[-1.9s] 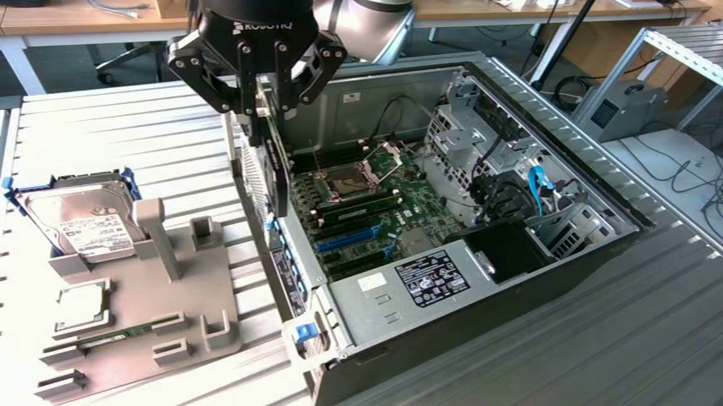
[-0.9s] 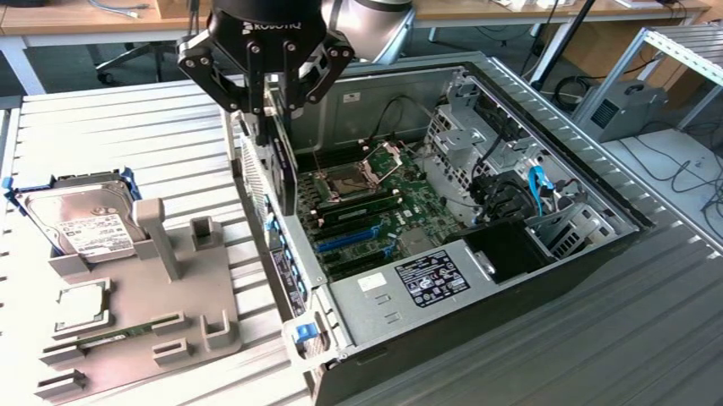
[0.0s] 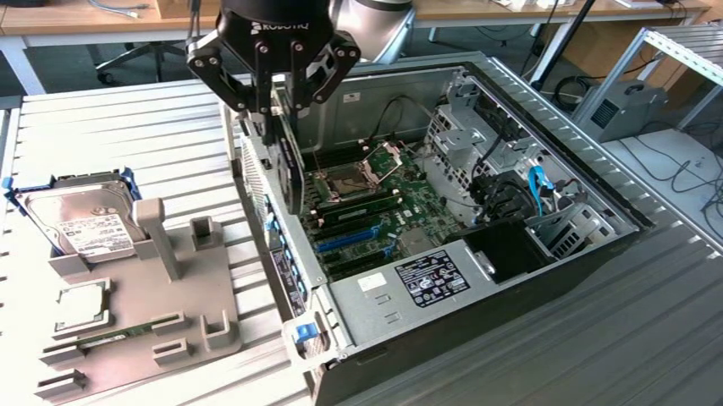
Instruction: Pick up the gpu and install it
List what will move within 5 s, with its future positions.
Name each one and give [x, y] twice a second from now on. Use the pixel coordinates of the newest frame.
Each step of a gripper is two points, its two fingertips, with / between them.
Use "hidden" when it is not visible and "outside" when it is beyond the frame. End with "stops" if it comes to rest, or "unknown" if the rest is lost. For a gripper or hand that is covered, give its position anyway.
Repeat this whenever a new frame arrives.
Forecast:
black graphics card: [286, 155] [291, 155] [297, 156] [302, 157] [305, 157] [308, 158] [311, 159] [315, 160] [317, 159] stops
gripper: [289, 136]/[272, 138] [294, 135]/[277, 138] [299, 135]/[282, 137] [303, 136]/[286, 138] [305, 137]/[289, 139] [308, 138]/[292, 140] [312, 138]/[296, 141] [314, 139]/[298, 141] [317, 139]/[301, 141] stops

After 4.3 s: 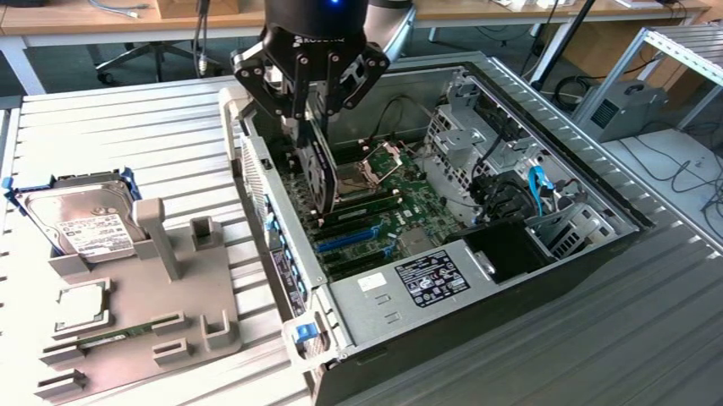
black graphics card: [319, 159] [320, 160] [322, 160] [324, 161] [326, 161] [327, 161] [329, 161] stops
gripper: [318, 139]/[302, 141] [320, 139]/[304, 141] [321, 139]/[306, 141] [323, 139]/[308, 142] [325, 139]/[309, 142] [326, 140]/[311, 142] [328, 140]/[312, 142] [329, 140]/[314, 142] stops

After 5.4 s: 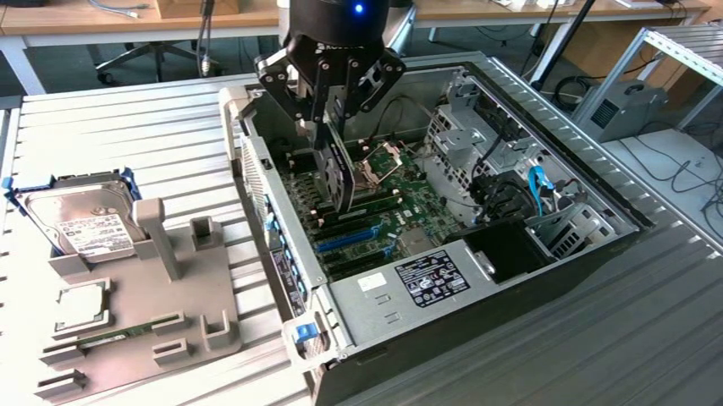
black graphics card: [336, 161] [337, 162] [338, 162] [339, 163] [341, 163] [342, 164] [343, 165] [344, 166] stops
gripper: [335, 141]/[319, 143] [336, 141]/[321, 143] [337, 141]/[322, 143] [338, 141]/[323, 144] [339, 142]/[324, 144] [341, 142]/[326, 144] [342, 143]/[327, 145] [343, 144]/[329, 146] stops

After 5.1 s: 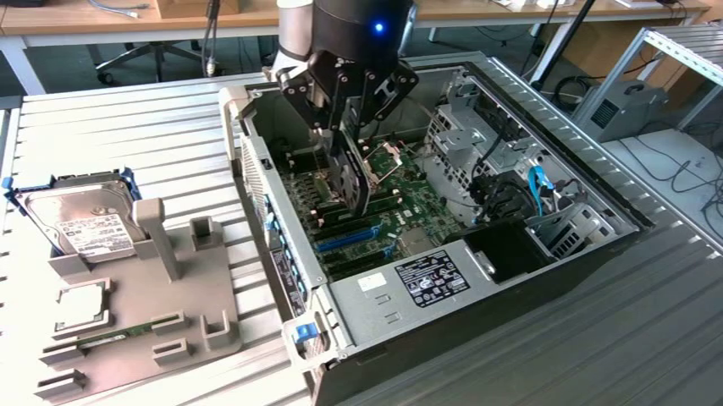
black graphics card: [349, 168] [352, 168] [356, 168] [359, 168] [362, 169] [365, 169] [367, 170] stops
gripper: [349, 147]/[334, 149] [351, 147]/[337, 150] [355, 147]/[341, 149] [358, 147]/[344, 149] [361, 149]/[348, 151] [363, 150]/[350, 152] [365, 151]/[351, 153] [366, 152]/[353, 154] stops

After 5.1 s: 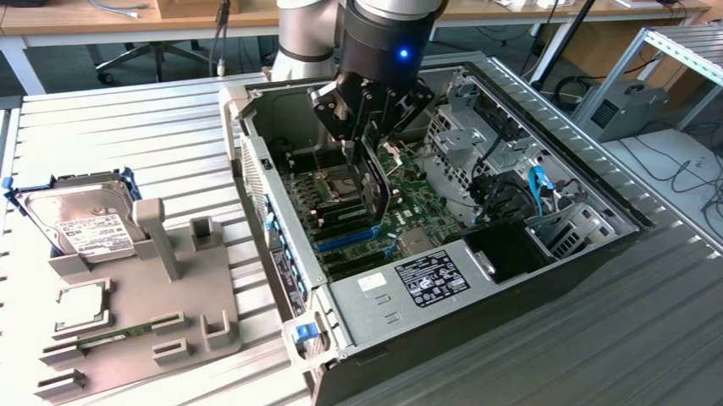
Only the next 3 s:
black graphics card: [369, 175] [371, 176] [373, 176] [376, 175] [380, 174] [384, 174] [386, 174]
gripper: [368, 156]/[355, 158] [369, 156]/[356, 158] [371, 155]/[359, 157] [374, 155]/[362, 157] [378, 154]/[366, 156] [382, 154]/[370, 156] [385, 154]/[373, 156]

